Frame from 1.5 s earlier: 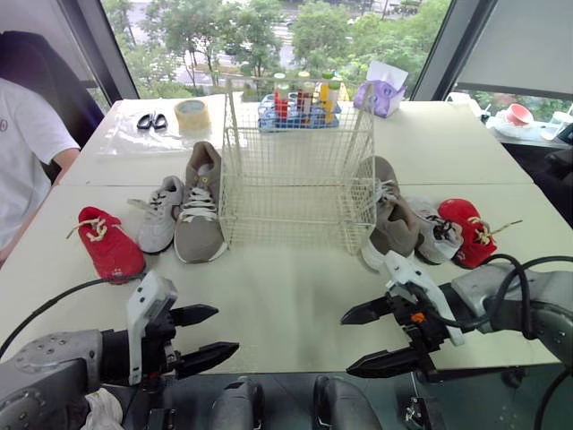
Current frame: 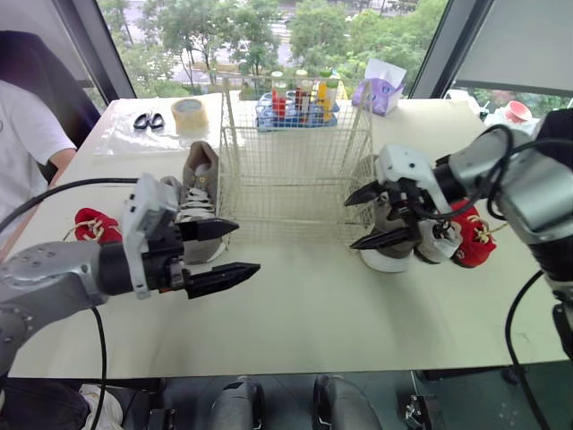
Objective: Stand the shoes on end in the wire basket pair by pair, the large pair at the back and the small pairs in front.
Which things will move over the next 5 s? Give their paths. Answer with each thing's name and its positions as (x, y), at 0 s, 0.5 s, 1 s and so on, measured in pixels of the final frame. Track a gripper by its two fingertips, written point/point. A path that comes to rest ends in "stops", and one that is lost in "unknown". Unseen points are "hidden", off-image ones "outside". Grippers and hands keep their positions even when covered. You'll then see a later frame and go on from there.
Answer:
white wire basket: (296, 171) (291, 179) (286, 186) (288, 187) stops
large taupe sneaker: (383, 215) (383, 215) (383, 215) (384, 215) (384, 215) (380, 206) (355, 161) (329, 115) (307, 79) (299, 81) (291, 82)
small white sneaker: (431, 231) (429, 231) (428, 230) (427, 229) (425, 227) (423, 225) (416, 220) (409, 215) (404, 211) stops
left gripper: (239, 226)/(261, 266) (246, 229)/(269, 267) (253, 232)/(278, 267) (258, 245)/(281, 274) (262, 258)/(285, 282) (256, 254)/(278, 274) (211, 187)/(229, 209) (166, 120)/(180, 144) (135, 67)/(145, 92) (161, 72)/(166, 94) (186, 76)/(188, 97)
right gripper: (344, 204)/(349, 246) (340, 222)/(341, 249) (336, 239)/(333, 251) (360, 230)/(348, 241) (384, 221)/(364, 231) (401, 202)/(376, 213) (394, 148)/(376, 162) (386, 93)/(375, 111) (385, 45)/(377, 67) (407, 22)/(383, 52) (430, 0)/(390, 38)

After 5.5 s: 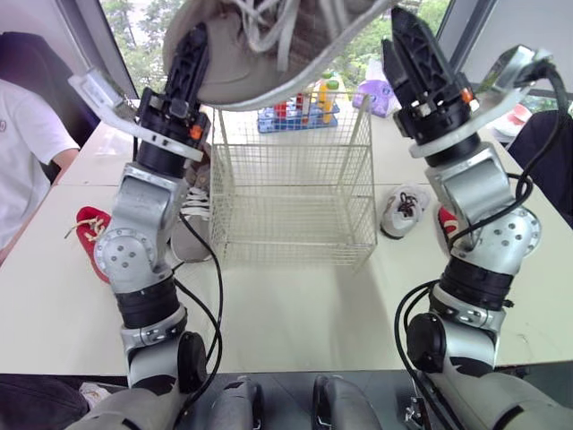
large taupe sneaker: (291, 18) (295, 29) (316, 19) (337, 9) (339, 29) (329, 71) (319, 113) (320, 114) (322, 115) (328, 115) (329, 114)
large taupe sneaker: (195, 206) (195, 206) (195, 206) (195, 206) (194, 206) (191, 207) (189, 208) (189, 208) (192, 207) (194, 203) (220, 130)
left gripper: (202, 24)/(204, 49) (207, 42)/(209, 64) (214, 81)/(231, 97) (222, 120)/(252, 129) (216, 146)/(252, 152) (201, 162)/(239, 170) (186, 177)/(226, 187) (127, 140)/(171, 143) (178, 150)/(181, 155) (207, 175)/(212, 182) (215, 107)/(227, 112)
right gripper: (383, 39)/(394, 7) (350, 47)/(355, 5) (377, 27)/(382, 3) (403, 8)/(410, 1) (399, 14)/(402, 22) (376, 37)/(370, 60) (352, 61)/(338, 97) (421, 47)/(406, 80) (323, 190)/(329, 247) (318, 171)/(308, 224) (326, 158)/(314, 208)

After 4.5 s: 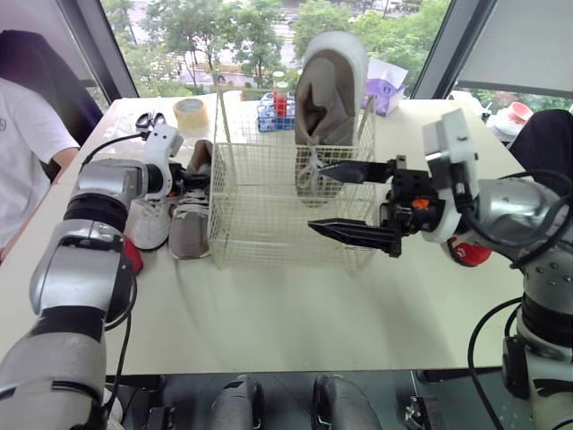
large taupe sneaker: (328, 115) (329, 114) (330, 113) (333, 112) (338, 113) (341, 114) (339, 118) (337, 120) (337, 119) (335, 118) (331, 117)
large taupe sneaker: (194, 203) (220, 130) (246, 57) (261, 33) (261, 82) (274, 111) (273, 116) (272, 118) (272, 117) (270, 116) (267, 115)
small white sneaker: (403, 209) (403, 209) (403, 209) (404, 209) (406, 210) (406, 210) (406, 211) (409, 210) (419, 203) (403, 178) (350, 127)
small white sneaker: (155, 213) (156, 212) (158, 210) (159, 209) (161, 209) (165, 207) (165, 209) (165, 211) (164, 211) (162, 211) (159, 212)
left gripper: (207, 175)/(212, 182) (215, 107)/(227, 112) (223, 40)/(242, 42) (232, 18)/(254, 22) (242, 64)/(261, 76) (204, 98)/(243, 113) (219, 168)/(258, 183) (228, 210)/(267, 226) (231, 210)/(268, 227) (226, 186)/(257, 205) (212, 125)/(229, 145)
right gripper: (318, 171)/(308, 224) (326, 158)/(314, 208) (334, 144)/(320, 192) (340, 137)/(325, 184) (343, 140)/(329, 185) (362, 147)/(346, 177) (396, 182)/(374, 195) (420, 200)/(394, 204) (426, 194)/(402, 199) (416, 168)/(393, 180) (380, 114)/(358, 141)

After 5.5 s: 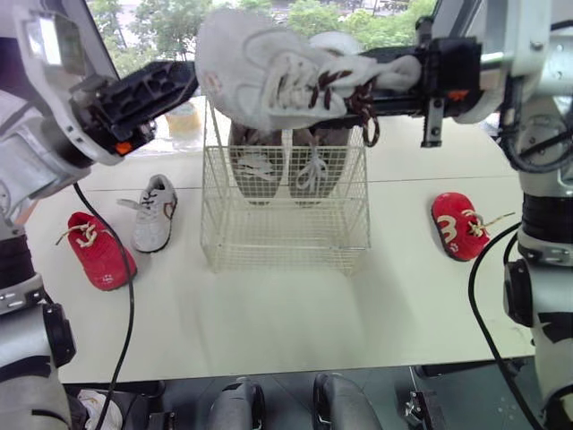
small white sneaker: (297, 76) (293, 84) (288, 91) (282, 91) (251, 0) (271, 14) (275, 20) (274, 17) (283, 28) (300, 49) (345, 116)
left gripper: (197, 65)/(201, 85) (210, 66)/(210, 87) (224, 67)/(219, 89) (224, 68)/(219, 90) (182, 0)/(191, 20) (208, 18)/(213, 42) (209, 29)/(216, 55) (210, 31)/(214, 56) (229, 60)/(222, 72) (237, 92)/(229, 94) (202, 138)/(230, 140)
right gripper: (345, 59)/(322, 103) (336, 70)/(298, 123) (327, 81)/(273, 143) (345, 61)/(303, 140) (376, 13)/(394, 0) (340, 7)/(360, 0) (335, 5)/(350, 0) (340, 2)/(352, 0) (342, 6)/(352, 0) (348, 20)/(353, 15) (365, 74)/(356, 90)

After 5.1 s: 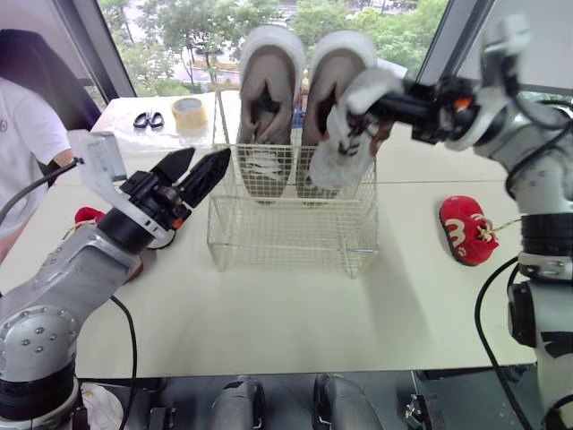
white wire basket: (292, 186) (295, 186) (295, 186) (295, 186) (296, 186) (298, 185) (301, 185) (304, 187) stops
large taupe sneaker: (336, 115) (341, 114) (342, 114) (343, 113) (346, 112) (348, 111) (351, 112) (353, 116) stops
large taupe sneaker: (269, 114) (272, 112) (272, 112) (272, 112) (274, 111) (276, 110) (279, 110) (283, 113) stops
small white sneaker: (355, 130) (338, 175) (338, 189) (339, 189) (341, 189) (343, 188) (345, 188) stops
small white sneaker: (160, 211) (162, 211) (162, 211) (162, 211) (144, 157) (115, 67) (141, 17) (226, 54) (255, 113) (259, 147) (265, 169)
left gripper: (195, 148)/(230, 149) (196, 155)/(231, 157) (167, 158)/(200, 156) (153, 162)/(165, 165) (128, 119)/(137, 124) (96, 44)/(114, 49) (117, 0)/(141, 3) (203, 42)/(226, 43) (239, 118)/(264, 121) (241, 138)/(275, 149) (240, 151)/(284, 175)
right gripper: (369, 85)/(356, 105) (344, 128)/(340, 166) (372, 89)/(373, 141) (348, 189)/(368, 251) (338, 223)/(360, 286) (338, 213)/(352, 272) (336, 207)/(346, 262) (340, 213)/(350, 264) (350, 221)/(359, 269) stops

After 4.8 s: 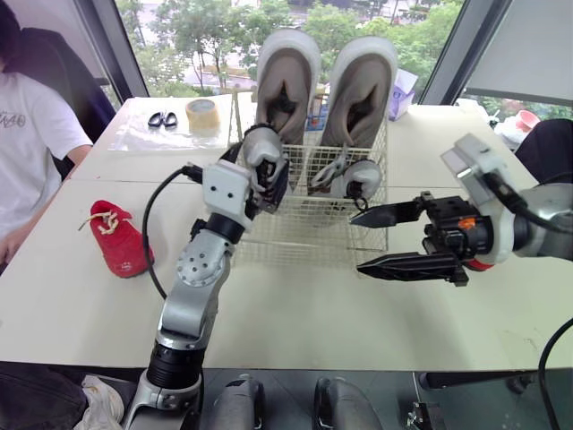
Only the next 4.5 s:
white wire basket: (305, 188) (305, 188) (305, 188) (299, 188) (297, 188) (293, 187) stops
large taupe sneaker: (355, 117) (355, 117) (355, 117) (345, 119) (342, 119) (338, 117) stops
large taupe sneaker: (284, 115) (284, 115) (284, 115) (275, 118) (272, 118) (267, 117) stops
small white sneaker: (348, 190) (348, 190) (348, 190) (340, 190) (338, 190) stops
small white sneaker: (265, 168) (266, 169) (266, 169) (258, 171) (256, 171) stops
small red shoe: (475, 236) (475, 236) (475, 236) (469, 232) (467, 231) (470, 193) (413, 37) (315, 29) (284, 46) (207, 10)
left gripper: (244, 142)/(289, 162) (241, 173)/(280, 200) (264, 234)/(291, 261) (278, 251)/(301, 283) (277, 255)/(302, 287) (231, 217)/(254, 232) (155, 41)/(171, 74) (193, 0)/(201, 35) (232, 22)/(225, 48) (144, 6)/(153, 10)
right gripper: (349, 222)/(356, 268) (374, 222)/(374, 257) (470, 197)/(433, 203) (512, 244)/(464, 234) (496, 234)/(457, 233) (488, 200)/(458, 202) (423, 39)/(396, 39) (357, 18)/(333, 43) (345, 33)/(321, 72) (391, 11)/(394, 15)

